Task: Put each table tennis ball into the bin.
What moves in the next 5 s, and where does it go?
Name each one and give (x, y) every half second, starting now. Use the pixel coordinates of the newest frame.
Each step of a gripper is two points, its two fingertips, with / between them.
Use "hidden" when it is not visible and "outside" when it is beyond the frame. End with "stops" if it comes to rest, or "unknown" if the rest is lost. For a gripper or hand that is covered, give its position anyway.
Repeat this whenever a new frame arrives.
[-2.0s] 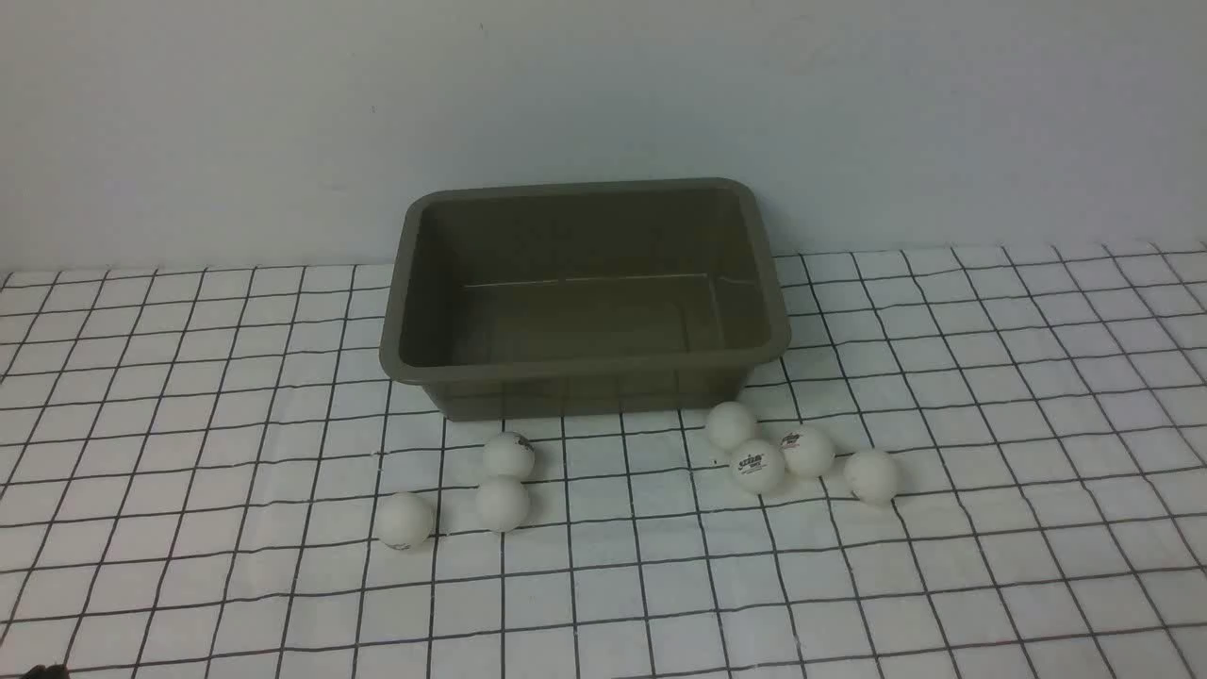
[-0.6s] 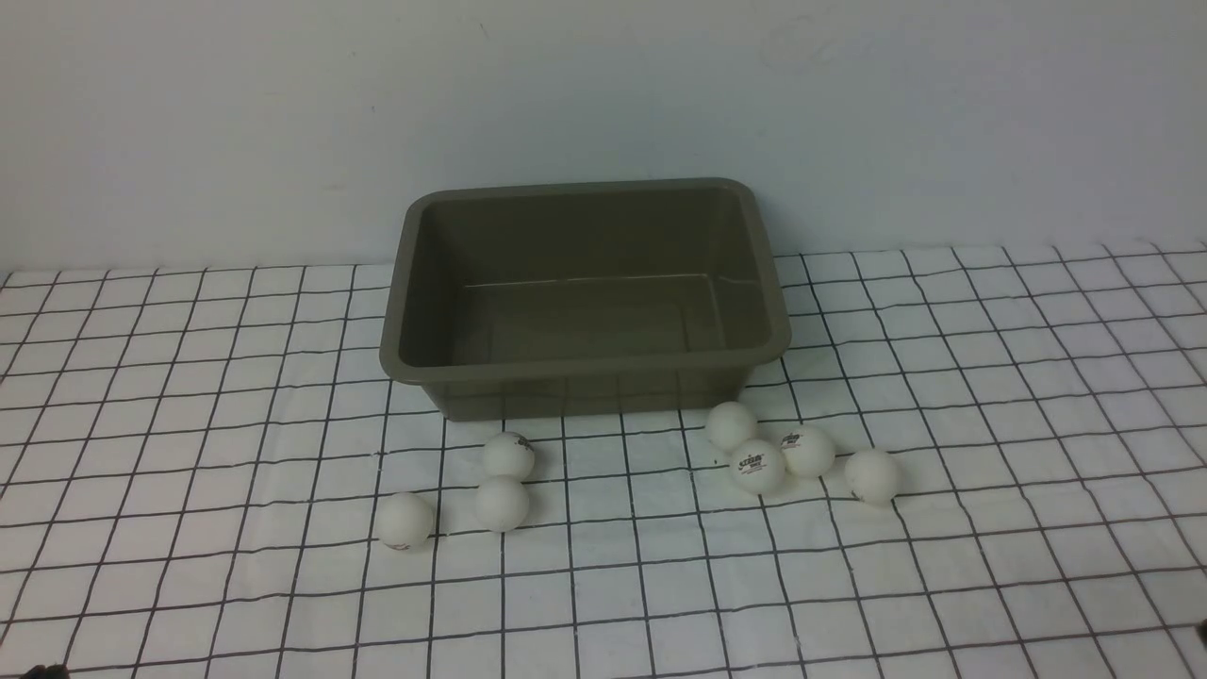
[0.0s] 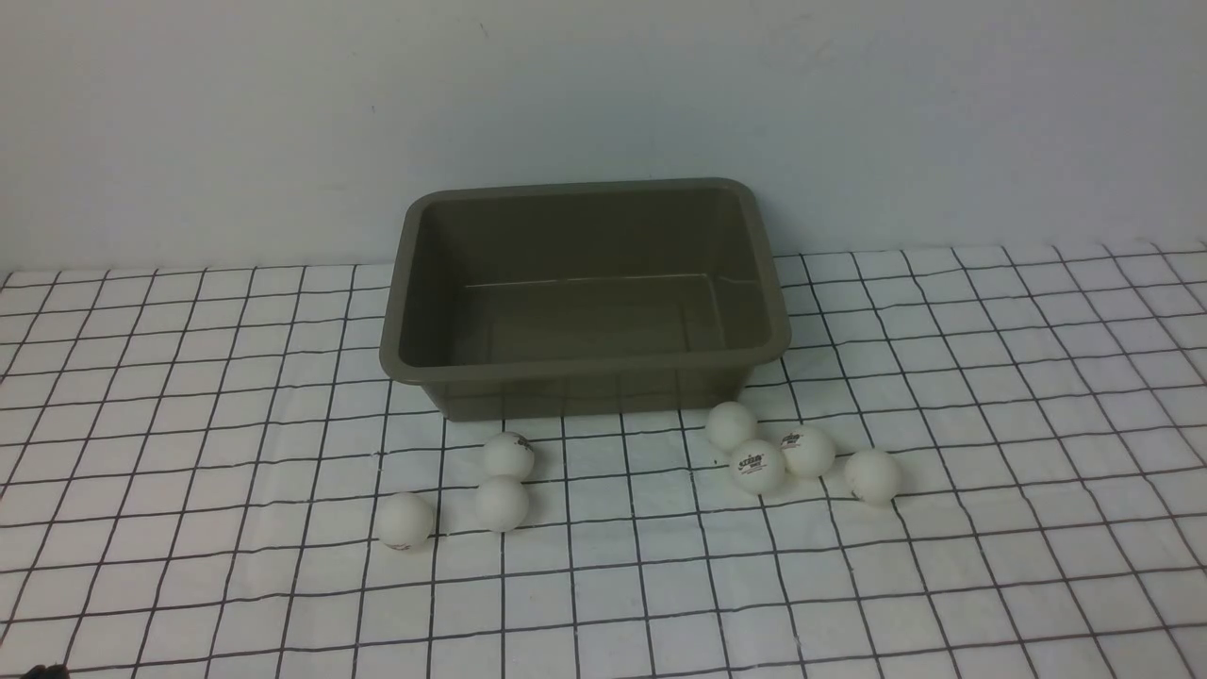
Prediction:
white table tennis ball: (871, 475) (871, 475) (871, 475) (871, 475) (871, 475) (871, 475) (873, 471) (876, 464) (861, 422) (770, 293) (669, 344)
robot's right gripper: outside outside (1137, 453)/(1138, 452) (975, 478)/(976, 478) (973, 466)/(974, 466) (905, 439)/(931, 424) (843, 466)/(910, 430) (833, 499)/(895, 464) (852, 457)/(894, 434) (708, 277)/(751, 257) (661, 289)/(721, 263)

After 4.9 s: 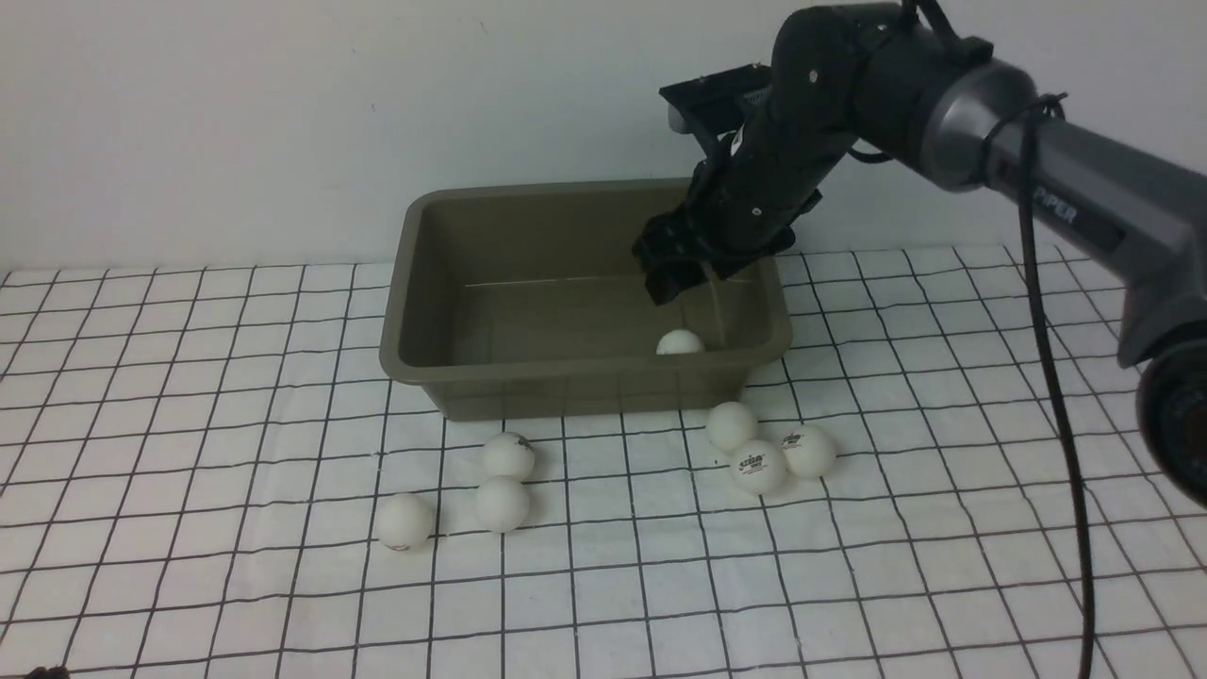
white table tennis ball: (681, 349) (623, 324) (565, 298) (521, 279) (517, 277) (532, 280) (545, 282) (558, 284) (568, 285) stops
white table tennis ball: (807, 451) (807, 451) (807, 451) (807, 451) (819, 451) (852, 464) (812, 435) (752, 395) (703, 362) hidden (621, 368)
white table tennis ball: (756, 466) (756, 466) (756, 466) (735, 471) (691, 492) (663, 498) (660, 498) (662, 499) (664, 500) (664, 500) hidden
robot's right gripper: (653, 292)/(710, 269) (761, 233)/(829, 194) (802, 414)/(869, 381) (774, 439)/(839, 414) (787, 449)/(842, 426) (814, 467)/(856, 448) (760, 293)/(807, 275) (670, 257)/(713, 240) (670, 280)/(729, 252) (670, 269)/(733, 243) (665, 518)/(721, 471)

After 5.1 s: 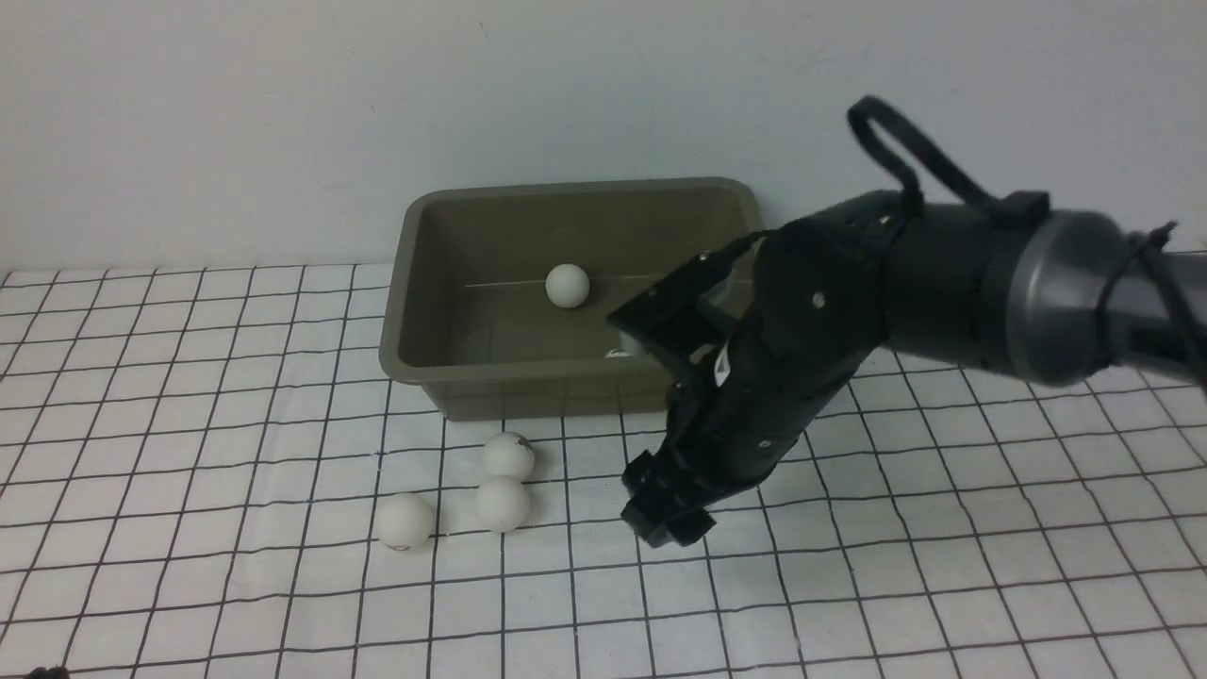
white table tennis ball: (621, 368) (589, 370) (564, 372) (540, 372) (514, 375) (510, 374) (526, 373) stops
white table tennis ball: hidden hidden hidden hidden (671, 502) hidden hidden hidden (630, 347) (604, 344) (567, 348)
robot's right gripper: (652, 524)/(706, 474) (653, 540)/(703, 485) (632, 500)/(681, 445) (634, 518)/(677, 467) (635, 508)/(669, 469) (644, 520)/(678, 484) (595, 355)/(633, 315) (622, 262)/(660, 232) (617, 276)/(663, 241) (719, 155)/(779, 110) (822, 411)/(890, 384)

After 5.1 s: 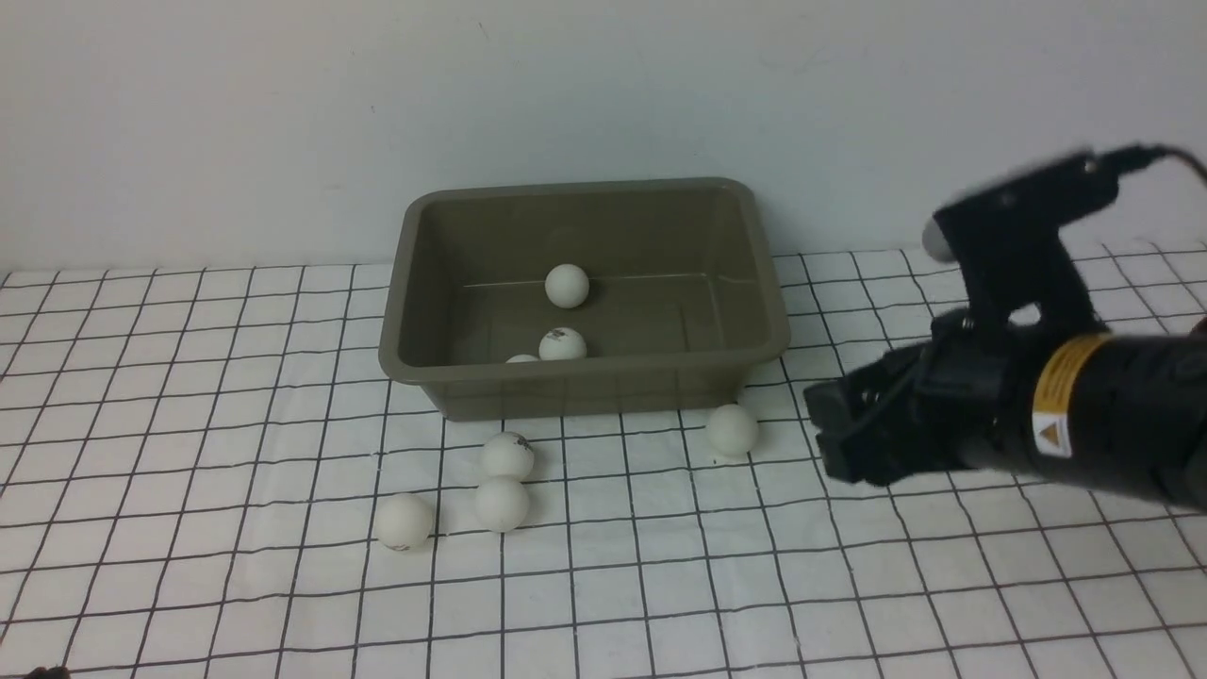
white table tennis ball: (732, 430) (732, 430) (732, 430) (732, 430) (732, 430) hidden hidden hidden hidden hidden (697, 209)
robot's right gripper: (812, 435)/(879, 413) (744, 499)/(800, 472) (740, 486)/(792, 458) (732, 468)/(782, 443) (723, 442)/(772, 419) (716, 419)/(765, 396) (714, 444)/(762, 421) (716, 436)/(757, 416) (720, 460)/(761, 437) (721, 361)/(771, 328) (673, 196)/(723, 171)

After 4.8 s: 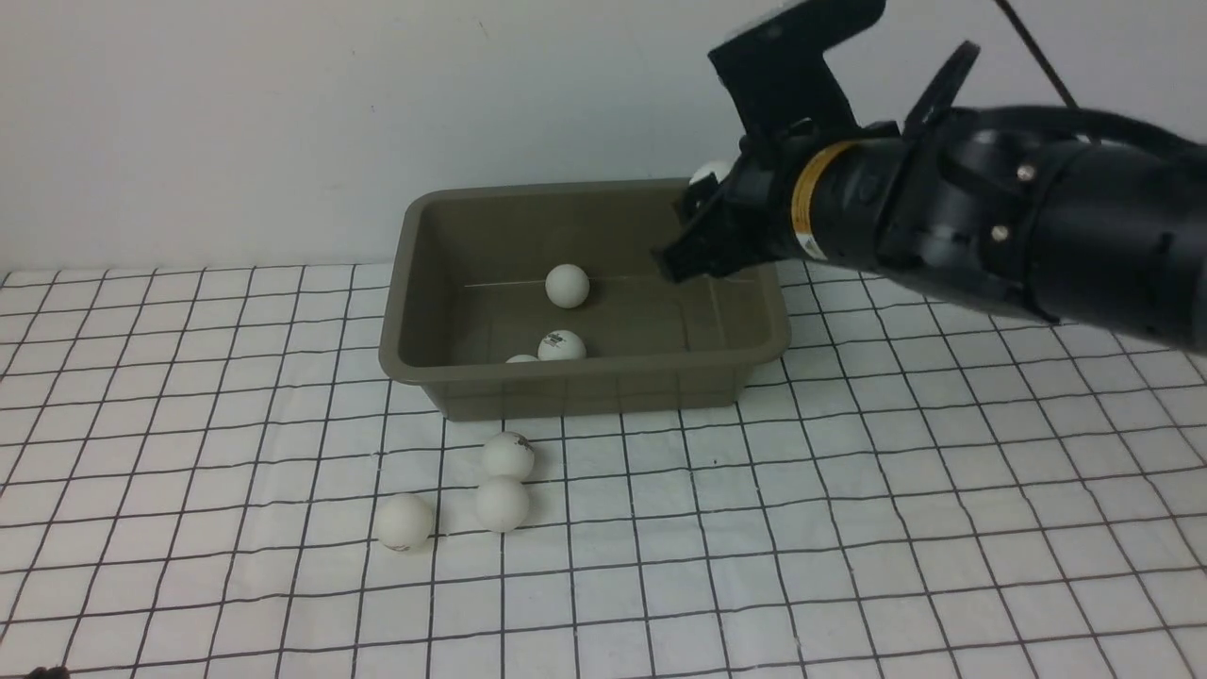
white table tennis ball: (711, 187) (677, 243) (674, 274) (685, 289) (696, 270) stops
robot's left gripper: outside outside outside outside outside outside outside outside (91, 607)/(91, 607) (143, 491)/(143, 491) (357, 416)/(381, 423)
robot's right gripper: (692, 210)/(745, 180) (649, 258)/(694, 235) (649, 282)/(697, 257) outside outside outside outside outside outside outside outside

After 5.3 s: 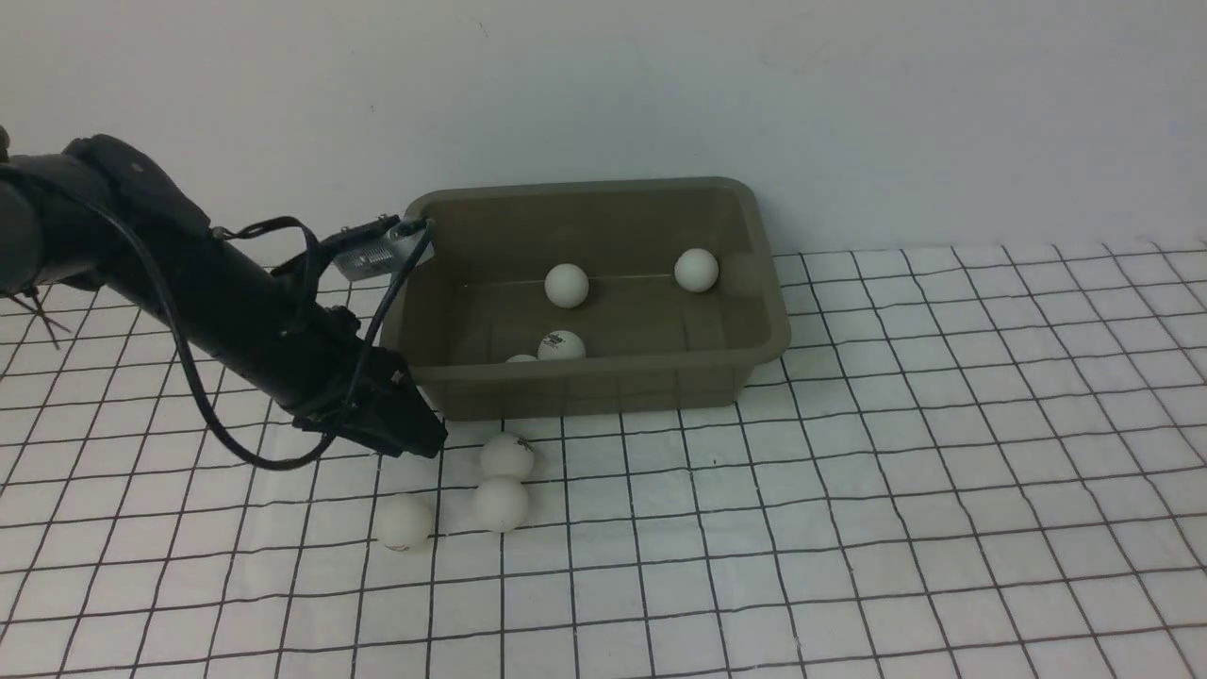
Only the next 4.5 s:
white table tennis ball: (562, 351) (562, 351) (562, 351) (562, 351) (562, 351) (562, 351) (562, 351) (562, 351) (562, 351) (586, 336)
white table tennis ball: (404, 521) (404, 521) (404, 521) (404, 521) (404, 521) (404, 521) (403, 505) (422, 400) (470, 312) (479, 308)
robot's left gripper: (405, 449)/(435, 450) (309, 394)/(322, 399) (337, 463)/(353, 471) (349, 462)/(382, 477) (359, 484)/(414, 507) (381, 495)/(433, 515) (395, 515)/(432, 528) (402, 383)/(441, 399) (465, 269)/(502, 280) (454, 259)/(494, 269)

